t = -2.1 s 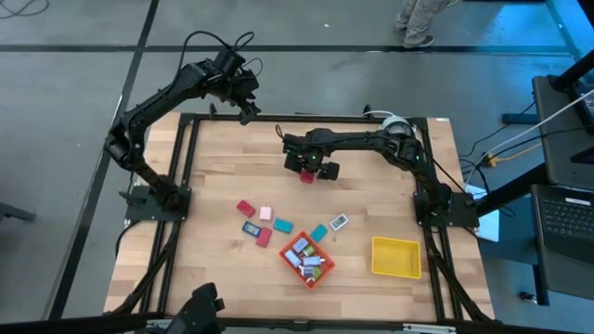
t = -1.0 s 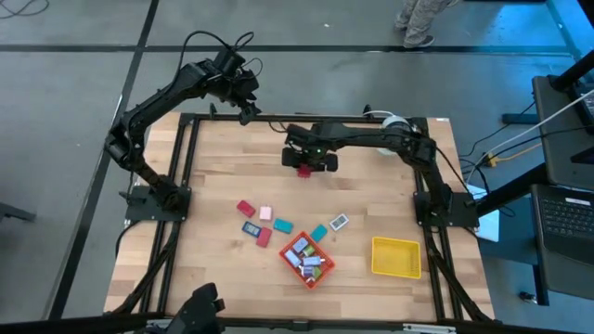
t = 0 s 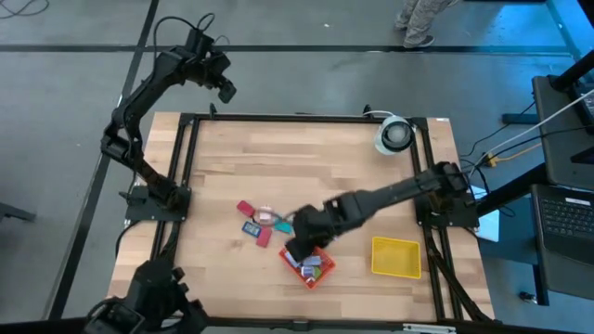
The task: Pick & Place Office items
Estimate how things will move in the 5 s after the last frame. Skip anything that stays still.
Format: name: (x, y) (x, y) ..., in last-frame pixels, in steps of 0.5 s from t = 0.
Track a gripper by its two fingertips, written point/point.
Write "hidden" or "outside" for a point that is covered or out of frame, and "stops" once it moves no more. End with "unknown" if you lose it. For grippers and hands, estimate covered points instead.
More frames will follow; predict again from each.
dark pink eraser: (304, 251) (315, 257) (318, 257) (311, 245) (302, 257) (298, 264) stops
orange basket of erasers: (307, 260) (305, 259) (300, 261) (297, 265) stops
robot's left gripper: (227, 80)/(236, 90) (233, 83)/(241, 93) (236, 84)/(244, 95) (237, 84)/(244, 94) (237, 84)/(245, 95) (238, 85)/(246, 95) (245, 94)/(250, 104) (253, 150)/(254, 162) (264, 186)/(256, 198) (279, 207)/(266, 215) (271, 202)/(258, 207)
robot's right gripper: (299, 250)/(309, 244) (312, 259)/(323, 255) (310, 258)/(322, 254) (296, 245)/(307, 241) (291, 260)/(303, 257) (287, 262)/(307, 258) (268, 232)/(283, 230) (279, 183)/(293, 177) (302, 150)/(316, 143) (307, 145)/(319, 137) (307, 143)/(318, 133)

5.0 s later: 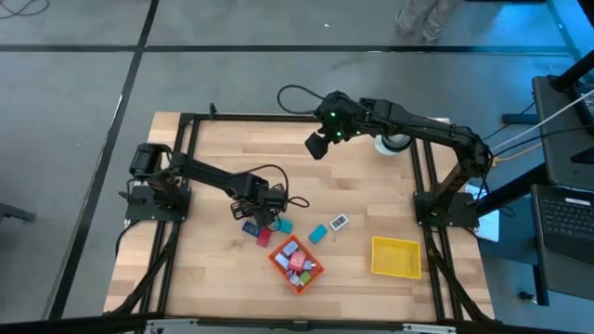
pale pink eraser: hidden hidden hidden hidden hidden (306, 195) (304, 236) (310, 265) (312, 271) stops
robot's left gripper: (271, 202)/(258, 208) (272, 210)/(258, 215) (272, 215)/(258, 219) (269, 211)/(260, 216) (292, 200)/(284, 208) (313, 196)/(306, 208) (302, 238)/(294, 248) (316, 263)/(307, 272) (323, 271)/(314, 280) (314, 266)/(306, 275) (314, 263)/(303, 275)
robot's right gripper: (307, 143)/(318, 132) (306, 138)/(317, 127) (302, 134)/(314, 124) (302, 131)/(313, 121) (330, 80)/(346, 73) (370, 76)/(386, 72) (370, 78)/(386, 73) stops

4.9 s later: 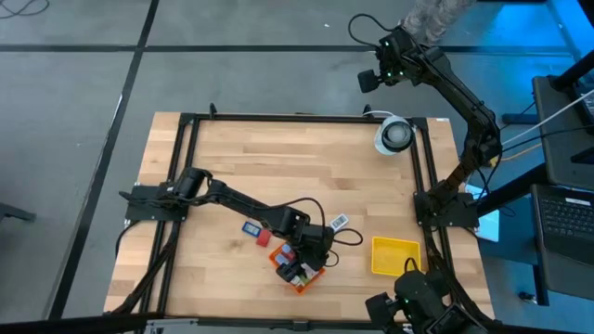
robot's left gripper: (314, 266)/(305, 275) (314, 262)/(302, 276) (319, 260)/(306, 275) (340, 188)/(335, 207) (306, 105)/(308, 124) (273, 65)/(279, 80) (270, 61)/(277, 74) (282, 85)/(288, 99) stops
robot's right gripper: (368, 81)/(384, 76) (368, 81)/(384, 76) (366, 82)/(382, 77) (362, 68)/(377, 62) (354, 78)/(368, 70) (348, 154)/(355, 140) (354, 196)/(355, 180) (349, 216)/(341, 201) (345, 232)/(336, 217) (346, 231)/(338, 216) (343, 238)/(340, 222)

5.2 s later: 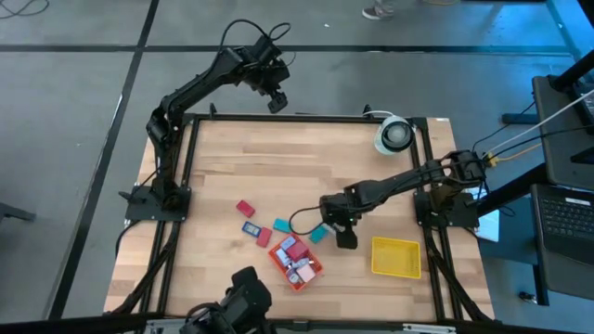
white eraser with barcode: (330, 228) (332, 225) (334, 231) hidden hidden hidden hidden hidden hidden (381, 258) (385, 258)
robot's left gripper: (280, 89)/(287, 102) (280, 91)/(285, 105) (281, 93)/(286, 107) (281, 93)/(285, 108) (280, 93)/(285, 107) (280, 93)/(285, 107) (275, 104)/(279, 118) (280, 83)/(286, 97) (273, 75)/(279, 88) stops
robot's right gripper: (339, 240)/(338, 224) (327, 235)/(335, 224) (330, 231)/(344, 225) (332, 237)/(347, 232) (332, 228)/(345, 224) (337, 219)/(348, 216) (341, 215)/(348, 213) (340, 204)/(348, 202) (350, 216)/(357, 212) (371, 253)/(380, 247) (390, 264)/(399, 259)

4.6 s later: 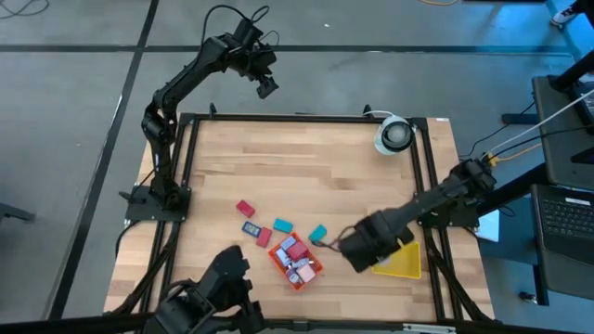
white eraser with barcode: (381, 258) (386, 258) (391, 259) (385, 253) (363, 239) (358, 236) stops
yellow basket: (396, 257) (396, 257) (396, 257) (387, 250) (364, 233) (359, 229) stops
robot's left gripper: (272, 74)/(278, 87) (272, 74)/(279, 87) (273, 74)/(279, 87) (273, 74)/(279, 88) (266, 94)/(270, 110) (266, 105)/(270, 121) (266, 151)/(266, 167) (288, 208)/(282, 225) (285, 212)/(280, 228) (284, 220)/(279, 235) (283, 220)/(279, 232)
robot's right gripper: (378, 259)/(386, 254) (389, 264)/(399, 258) (386, 266)/(400, 256) (388, 258)/(402, 248) (347, 214)/(361, 208) (340, 190)/(354, 182) (353, 156)/(367, 149) (365, 156)/(378, 148) stops

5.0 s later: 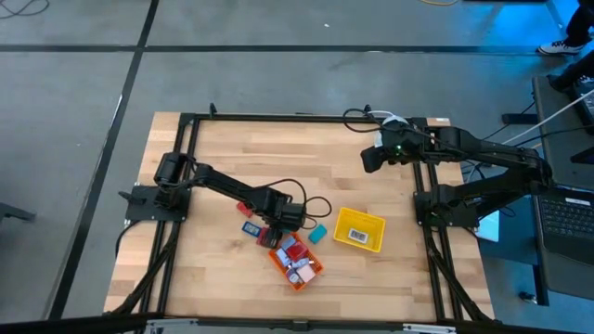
teal eraser: (283, 225) (283, 225) (298, 198) (320, 197) (331, 206) (339, 217) (346, 228) stops
robot's left gripper: (283, 220)/(279, 232) (283, 218)/(280, 226) (296, 194)/(295, 202) (320, 190)/(319, 199) (341, 205)/(339, 214) (356, 222)/(353, 231) (354, 216)/(350, 231) (304, 198)/(299, 212) (264, 199)/(256, 213) (252, 200)/(243, 213) (251, 203)/(243, 215)
robot's right gripper: (362, 155)/(375, 150) (361, 155)/(375, 150) (361, 151)/(374, 146) (387, 74)/(403, 70) (431, 67)/(451, 66) (435, 70)/(454, 69) (434, 70)/(453, 69) (430, 72)/(449, 70) (429, 76)/(448, 74) (417, 79)/(435, 75) (416, 79)/(434, 75)

